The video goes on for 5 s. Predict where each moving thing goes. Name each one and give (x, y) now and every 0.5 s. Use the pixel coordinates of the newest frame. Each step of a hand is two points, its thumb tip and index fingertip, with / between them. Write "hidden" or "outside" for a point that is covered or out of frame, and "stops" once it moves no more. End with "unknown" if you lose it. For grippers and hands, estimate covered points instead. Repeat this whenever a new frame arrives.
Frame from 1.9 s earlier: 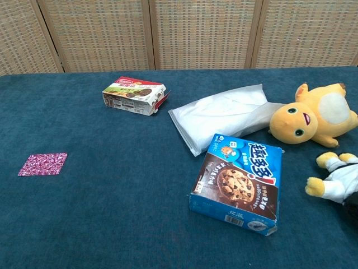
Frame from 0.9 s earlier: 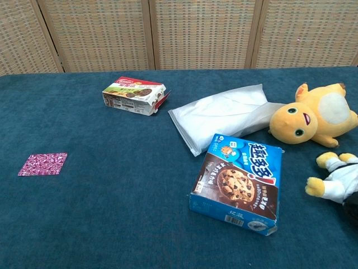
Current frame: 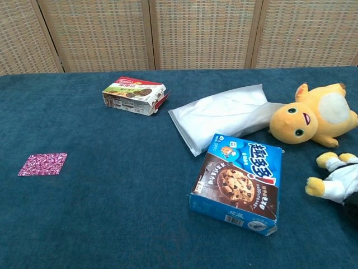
magenta patterned playing card: (43, 164) (43, 164) (43, 164) (43, 164) (41, 165) (18, 166) (2, 167) stops
magenta patterned playing card: hidden hidden hidden hidden (42, 165) (32, 165) (28, 166) stops
five-fingered robot hand: outside (0, 149)/(12, 118) (0, 157)/(26, 140) (16, 168)/(46, 156) (18, 174)/(46, 163) (0, 176)/(25, 165) outside outside (0, 157)/(3, 137) (0, 171)/(22, 157) (0, 174)/(26, 162)

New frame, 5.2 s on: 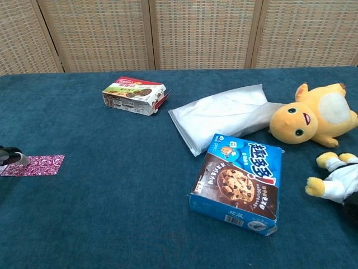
magenta patterned playing card: (27, 166) (23, 167) (29, 173) (33, 183) (35, 194) stops
five-fingered robot hand: (0, 175)/(27, 164) (0, 180)/(26, 168) (0, 187)/(32, 174) (0, 196)/(33, 185) (0, 200)/(32, 181) (4, 178)/(30, 136) (19, 164)/(41, 118) (35, 167)/(52, 133) (41, 170)/(53, 142) (36, 174)/(49, 146) (36, 177)/(49, 149)

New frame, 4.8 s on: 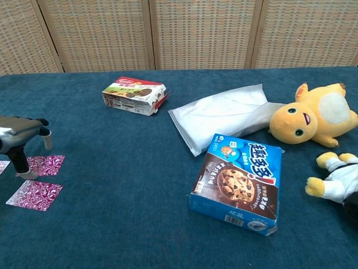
magenta patterned playing card: (40, 166) (40, 166) (40, 166) (41, 166) (43, 164) (43, 164) (42, 156) (26, 153) (6, 158) (2, 157) (0, 156)
five-fingered robot hand: (36, 177)/(49, 149) (36, 178)/(50, 151) (36, 179)/(50, 153) (36, 178)/(49, 154) (36, 175)/(49, 154) (36, 175)/(49, 154) (34, 166)/(46, 147) (16, 163)/(30, 144) (0, 168)/(4, 148) outside outside

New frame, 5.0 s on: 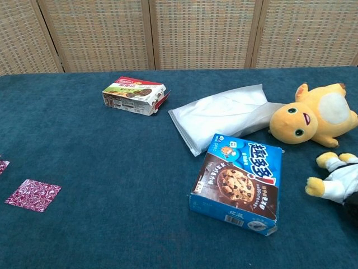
five-fingered robot hand: outside outside outside outside outside (23, 189)/(42, 161) (21, 194)/(41, 165) (15, 201)/(38, 169) (13, 206)/(37, 173) (16, 208)/(41, 175) (19, 209)/(43, 177)

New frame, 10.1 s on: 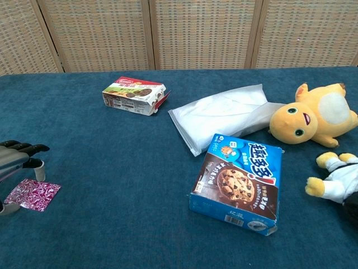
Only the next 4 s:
magenta patterned playing card: (32, 194) (31, 189) (15, 170) (5, 163) (1, 161) stops
five-fingered robot hand: (19, 206)/(41, 180) (18, 201)/(40, 175) (0, 180)/(21, 157) outside outside outside outside outside outside

